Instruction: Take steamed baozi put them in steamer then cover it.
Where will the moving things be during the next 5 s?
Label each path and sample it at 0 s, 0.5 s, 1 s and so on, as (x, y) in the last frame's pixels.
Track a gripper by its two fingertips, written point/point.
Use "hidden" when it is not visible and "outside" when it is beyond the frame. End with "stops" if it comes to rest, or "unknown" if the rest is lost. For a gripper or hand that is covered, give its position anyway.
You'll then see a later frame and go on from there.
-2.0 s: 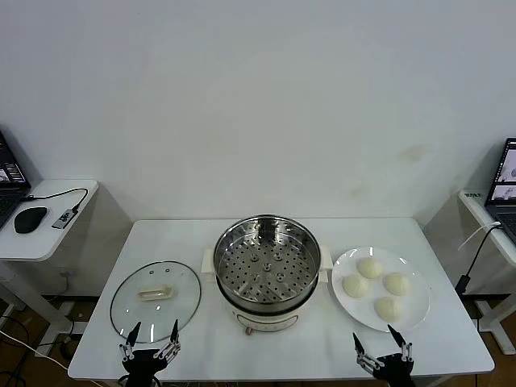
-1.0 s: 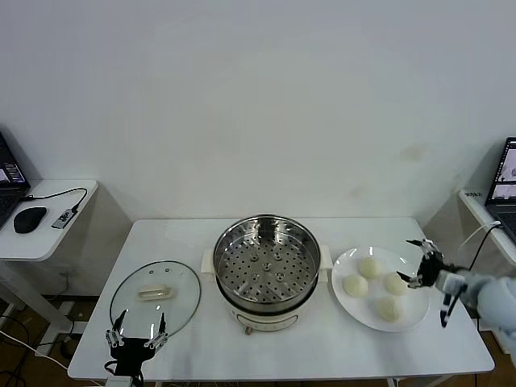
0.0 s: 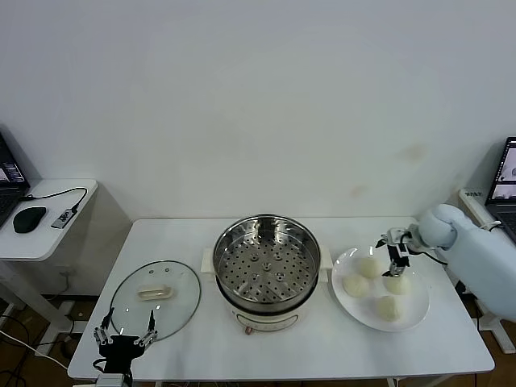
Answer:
white baozi: (370, 268) (370, 268) (369, 268) (373, 258) (356, 218) (295, 209) (266, 232) (263, 239) stops
robot's left gripper: (113, 309)/(152, 312) (111, 307)/(149, 310) (109, 305)/(148, 308) (114, 305)/(152, 306) (123, 303)/(159, 302) (126, 303)/(162, 301) (123, 301)/(159, 299) (123, 300)/(160, 298) (121, 297)/(158, 296) (124, 292)/(161, 292) (123, 293)/(160, 293)
robot's right gripper: (376, 253)/(382, 280) (374, 258)/(379, 282) (373, 261)/(377, 278) (377, 243)/(381, 258) (341, 202)/(346, 218) (278, 212)/(289, 227) (260, 232)/(275, 241) (258, 238)/(275, 244) (261, 222)/(288, 237) (323, 218)/(340, 247) (366, 246)/(377, 277)

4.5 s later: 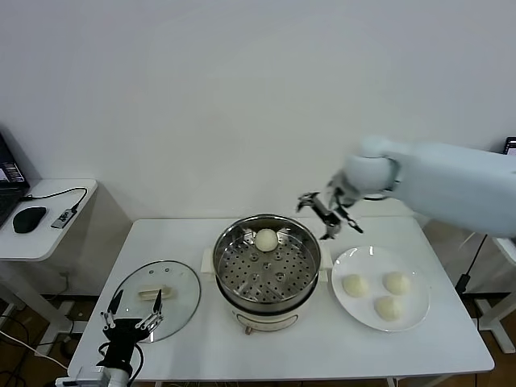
white baozi: (355, 285) (355, 285) (355, 285) (355, 285) (355, 285) (356, 276) (353, 249) (304, 246) (256, 244) (238, 257) (236, 263)
robot's right gripper: (323, 218)/(340, 247) (366, 246)/(377, 277) (371, 263)/(380, 292) (361, 272)/(369, 300) (356, 278)/(362, 300) (362, 269)/(366, 287) (354, 220)/(357, 239) (293, 219)/(296, 240) (256, 240)/(258, 260) (242, 252)/(242, 273) (262, 237)/(265, 267)

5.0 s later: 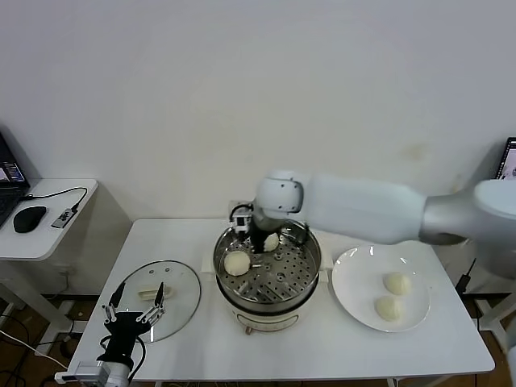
white baozi: (388, 308) (388, 308) (388, 308) (388, 308) (388, 308) (390, 304) (391, 286) (362, 234) (304, 241) (274, 265) (268, 280)
robot's right gripper: (262, 237)/(265, 267) (341, 242)/(351, 273) (388, 271)/(399, 303) (397, 290)/(407, 321) (393, 296)/(402, 325) (392, 303)/(397, 322) (394, 278)/(398, 296) (360, 217)/(364, 235) (293, 238)/(303, 254) (267, 263)/(282, 275) (262, 278)/(280, 285)

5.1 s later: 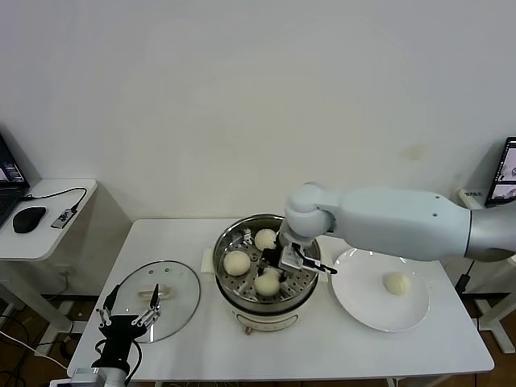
white baozi: (397, 283) (397, 283) (397, 283) (397, 283) (397, 283) (397, 283) (397, 282) (388, 267) (367, 237) (335, 232) (296, 246)
robot's left gripper: (119, 287)/(157, 287) (121, 285)/(159, 285) (123, 282)/(161, 283) (126, 281)/(163, 283) (121, 282)/(160, 284) (120, 281)/(159, 283) (120, 282)/(158, 284) (119, 280)/(157, 282) (124, 280)/(162, 282) stops
robot's right gripper: (263, 281)/(281, 287) (260, 266)/(289, 278) (299, 232)/(320, 258) (370, 241)/(383, 271) (401, 261)/(412, 290) (396, 270)/(405, 297) (394, 275)/(401, 297) (397, 272)/(402, 289) (375, 229)/(380, 249) (312, 217)/(315, 238) (292, 239)/(293, 260)

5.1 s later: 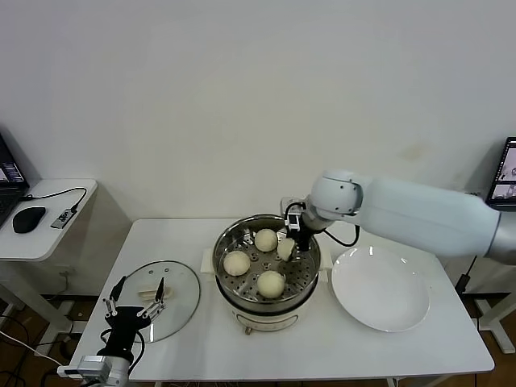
robot's left gripper: (125, 279)/(163, 280) (125, 279)/(163, 280) (127, 279)/(164, 281) (126, 282)/(163, 283) (130, 286)/(166, 288) (111, 288)/(145, 298) (136, 284)/(147, 301) (145, 274)/(149, 292) (148, 277)/(151, 296) (149, 268)/(151, 287) (152, 264)/(153, 280)
robot's right gripper: (291, 242)/(292, 262) (290, 243)/(291, 267) (294, 227)/(293, 258) (299, 202)/(286, 234) (337, 196)/(309, 219) (435, 234)/(396, 241) (494, 260)/(449, 257) (514, 273)/(468, 267) (514, 277)/(469, 270) (511, 279)/(465, 272) (503, 280)/(458, 274)

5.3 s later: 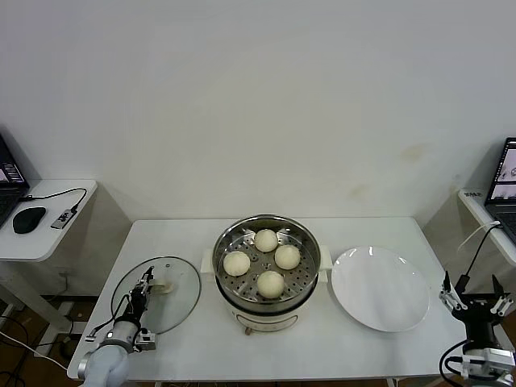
glass lid with cream handle: (156, 296) (144, 288) (132, 280) (120, 272) (174, 260) (219, 252) (248, 252) (264, 255) (266, 259) stops
robot's left gripper: (153, 268)/(154, 278) (152, 273)/(152, 275) (135, 264)/(136, 265) (109, 244)/(110, 246) (161, 232)/(162, 234) (210, 222)/(211, 224) (246, 219)/(246, 222) (263, 224)/(263, 227) (266, 227)/(267, 230) (266, 229)/(267, 231) (264, 224)/(265, 236)
robot's right gripper: (499, 281)/(454, 275) (492, 280)/(448, 275) (480, 276)/(437, 273) (471, 275)/(429, 274) (461, 275)/(420, 274) (450, 275)/(410, 275) (446, 277)/(407, 278) (444, 279)/(406, 280) (442, 281)/(404, 282) stops

